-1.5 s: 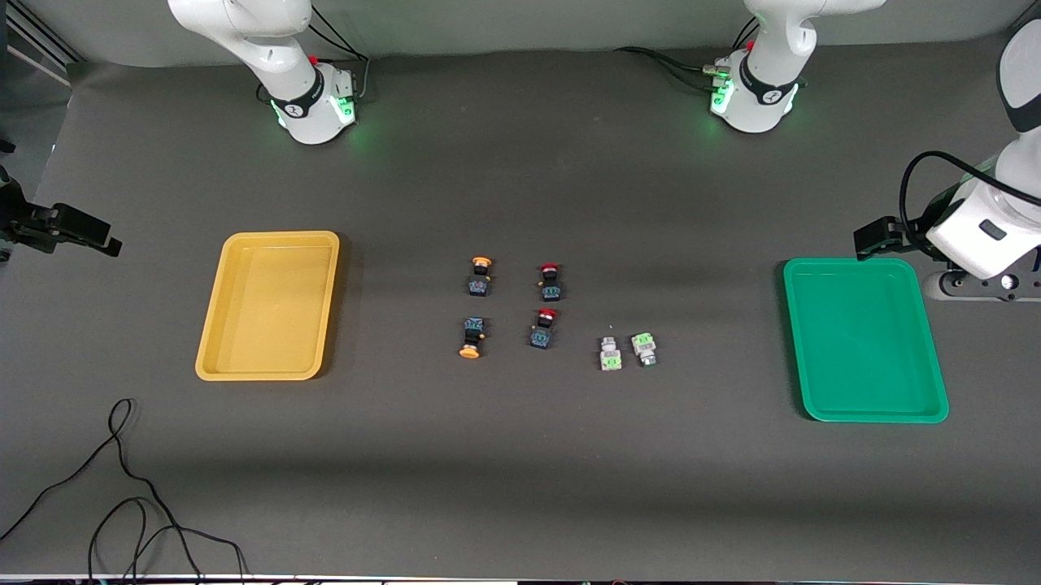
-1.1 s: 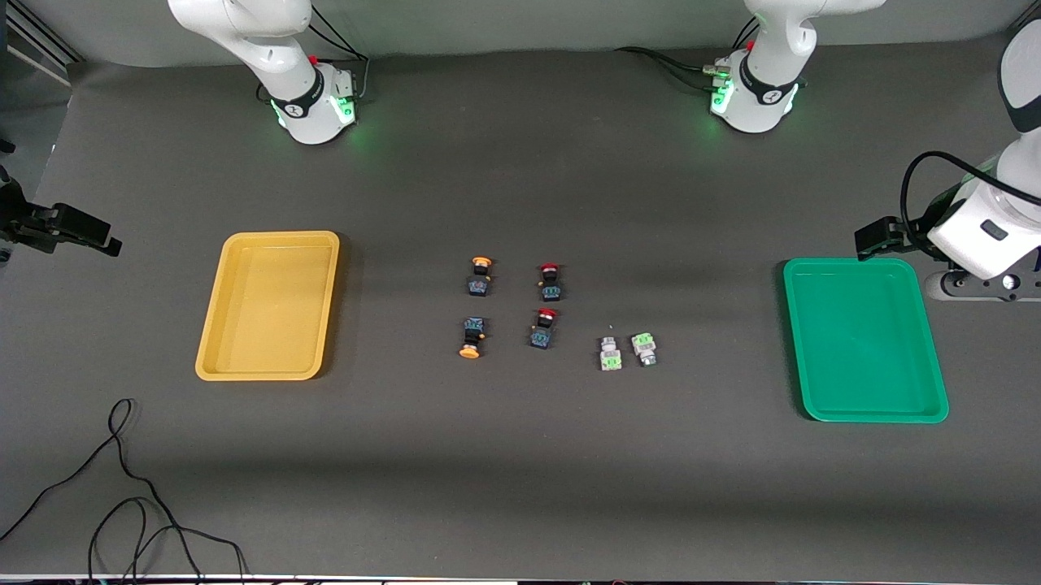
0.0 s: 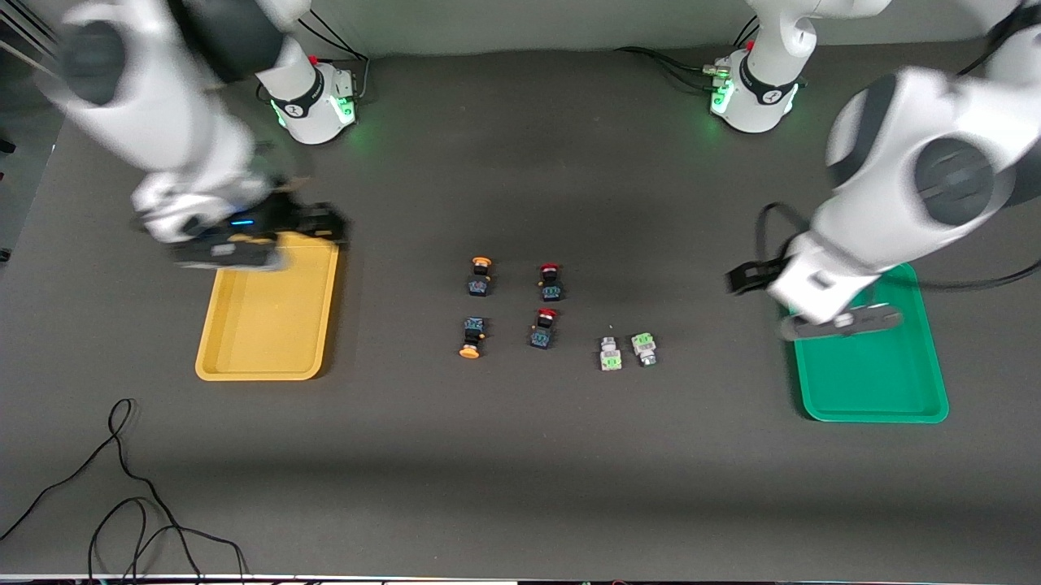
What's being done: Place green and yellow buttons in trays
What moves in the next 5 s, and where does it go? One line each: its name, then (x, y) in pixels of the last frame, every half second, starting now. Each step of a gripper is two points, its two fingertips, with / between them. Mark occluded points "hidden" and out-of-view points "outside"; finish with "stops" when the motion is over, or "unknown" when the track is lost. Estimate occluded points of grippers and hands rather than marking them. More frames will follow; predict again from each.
yellow push button: (480, 276) (480, 276) (480, 276) (480, 276) hidden hidden hidden (416, 273) (268, 289) (192, 300) (236, 317)
green and white button: (644, 348) hidden hidden hidden hidden hidden hidden hidden hidden hidden (903, 330)
robot's left gripper: (738, 291)/(797, 283) (660, 340)/(709, 335) (617, 358)/(659, 351) (617, 358)/(658, 351) (625, 352)/(667, 345) (634, 343)/(677, 335) (633, 345)/(674, 339) (643, 346)/(661, 343) (673, 342)/(693, 337) (809, 324)/(833, 319) (883, 325)/(906, 323)
robot's right gripper: (284, 243)/(341, 246) (419, 212)/(473, 215) (435, 259)/(481, 263) (450, 286)/(492, 289) (453, 287)/(493, 290) (463, 292)/(488, 294) (465, 292)/(483, 293) (420, 277)/(442, 279) (222, 314)/(245, 314) (188, 320)/(208, 319) (225, 328)/(243, 328)

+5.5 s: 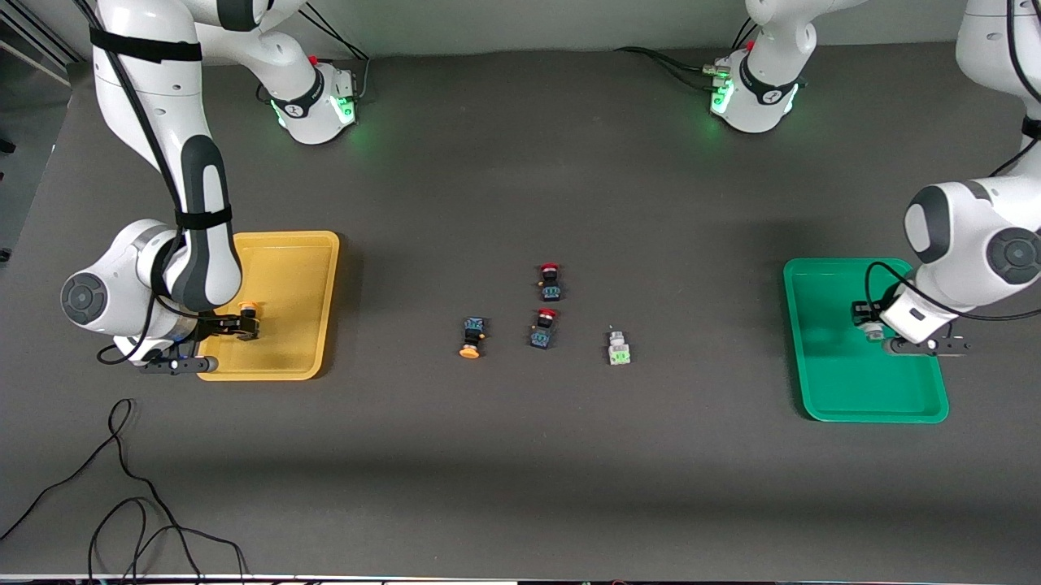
yellow push button: (472, 338) (472, 338) (472, 338) (472, 338) (472, 338) (472, 338) (470, 335) (461, 328) (384, 301) (258, 300) (274, 309)
green and white button: (618, 348) (618, 348) (618, 348) (618, 348) (618, 348) hidden hidden hidden hidden (751, 325) (867, 324)
robot's left gripper: (859, 321)/(879, 321) (848, 318)/(871, 317) (844, 317)/(891, 317) (772, 319)/(822, 312) (660, 341)/(705, 327) (607, 360)/(647, 344) (590, 355)/(629, 341) (602, 356)/(620, 350) (634, 356)/(652, 349) (750, 329)/(774, 322) (867, 322)/(892, 319)
robot's right gripper: (218, 331)/(249, 331) (196, 338)/(239, 335) (228, 342)/(277, 342) (389, 322)/(438, 327) (439, 337)/(484, 344) (452, 343)/(492, 350) (463, 349)/(478, 352) (453, 339)/(468, 342) (377, 313)/(394, 314) (245, 313)/(260, 312) (267, 321)/(280, 319)

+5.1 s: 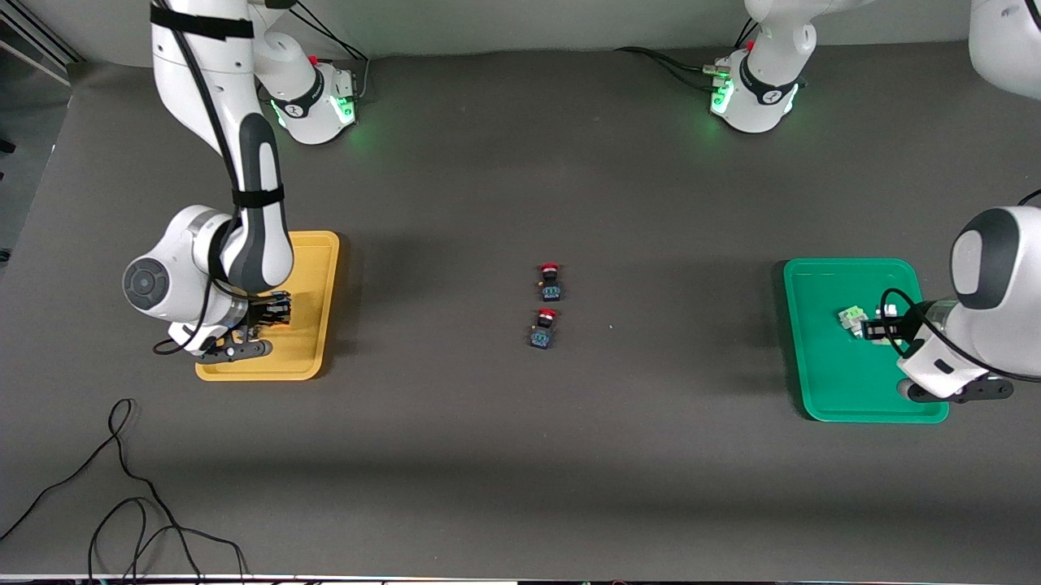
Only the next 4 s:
green and white button: (885, 323) (846, 335) (834, 334) (821, 333) stops
robot's left gripper: (869, 325)/(894, 323) (835, 337)/(856, 337) (812, 334)/(833, 333) (831, 326)/(880, 323) (894, 260)/(961, 253) (926, 232)/(998, 224) (914, 234)/(983, 228) (885, 234)/(953, 228) (849, 235)/(918, 230)
robot's right gripper: (270, 322)/(283, 320) (268, 330)/(297, 324) (223, 326)/(269, 318) (167, 312)/(221, 303) (148, 288)/(210, 284) (121, 263)/(183, 262) (71, 239)/(131, 239) (66, 235)/(126, 235) (61, 234)/(121, 236)

